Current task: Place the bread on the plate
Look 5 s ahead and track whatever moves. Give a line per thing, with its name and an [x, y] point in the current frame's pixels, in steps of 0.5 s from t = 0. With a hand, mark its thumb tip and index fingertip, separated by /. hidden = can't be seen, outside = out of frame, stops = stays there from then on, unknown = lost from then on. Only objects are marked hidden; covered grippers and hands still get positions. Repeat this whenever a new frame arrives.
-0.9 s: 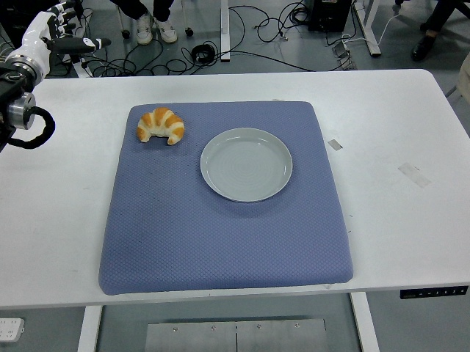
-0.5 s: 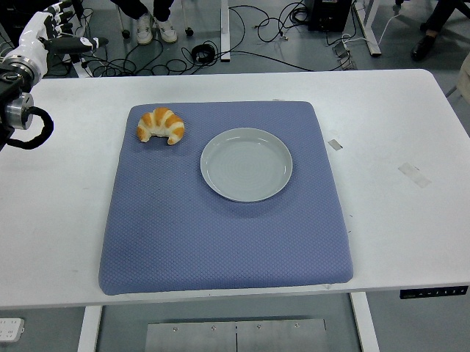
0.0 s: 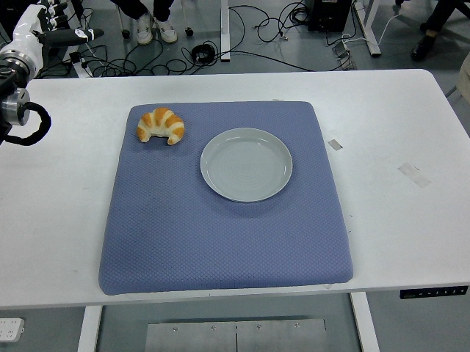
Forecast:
white and black robot hand: [104, 32]/[65, 0] [100, 47]/[64, 2] [130, 74]/[108, 24] [148, 95]/[135, 40] [155, 120]/[148, 65] [158, 131]/[161, 77] [154, 137]/[161, 85] [156, 139]/[164, 87] [159, 145]/[169, 96] [157, 141]/[168, 104] [159, 135]/[168, 107]

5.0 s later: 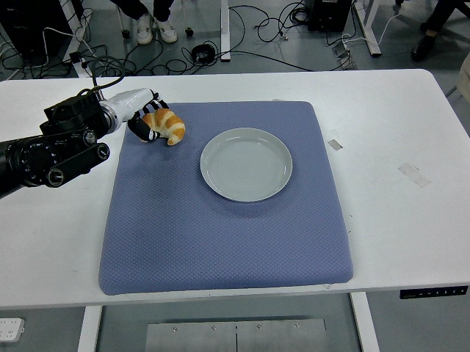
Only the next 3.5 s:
golden croissant: [162, 126] [168, 112] [217, 123] [248, 138] [250, 149] [252, 156] stops
white and black robot hand: [159, 136]/[168, 108] [165, 121]/[173, 94] [213, 132]/[224, 106] [242, 146]/[258, 120] [244, 156]/[260, 130] [242, 163]/[264, 121] [238, 125]/[248, 70] [195, 73]/[188, 14]

